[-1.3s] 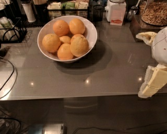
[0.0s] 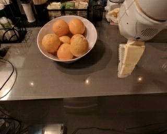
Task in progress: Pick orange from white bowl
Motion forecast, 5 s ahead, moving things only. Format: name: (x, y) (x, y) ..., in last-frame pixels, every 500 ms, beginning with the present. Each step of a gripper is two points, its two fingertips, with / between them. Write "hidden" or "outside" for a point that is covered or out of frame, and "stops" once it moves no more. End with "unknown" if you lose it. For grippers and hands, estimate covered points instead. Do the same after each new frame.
white robot gripper with cream fingers: (107, 15)/(120, 76) (106, 11)/(115, 68) (105, 8)/(110, 61) (101, 6)/(103, 56) (93, 6)/(93, 55) (85, 6)/(82, 54) (84, 9)/(75, 53) (84, 14)/(72, 53) (81, 24)/(68, 56) (81, 33)/(68, 61) (81, 36)/(68, 62)

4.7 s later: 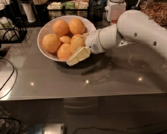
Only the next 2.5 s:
large yellowish orange: (79, 46) (79, 46) (79, 46) (78, 46) (79, 46) (79, 42)
white robot gripper with cream fingers: (82, 36)/(68, 63) (81, 36)/(68, 61) (80, 36)/(69, 55) (80, 37)/(69, 52) (81, 37)/(70, 52) (80, 32)/(72, 50)

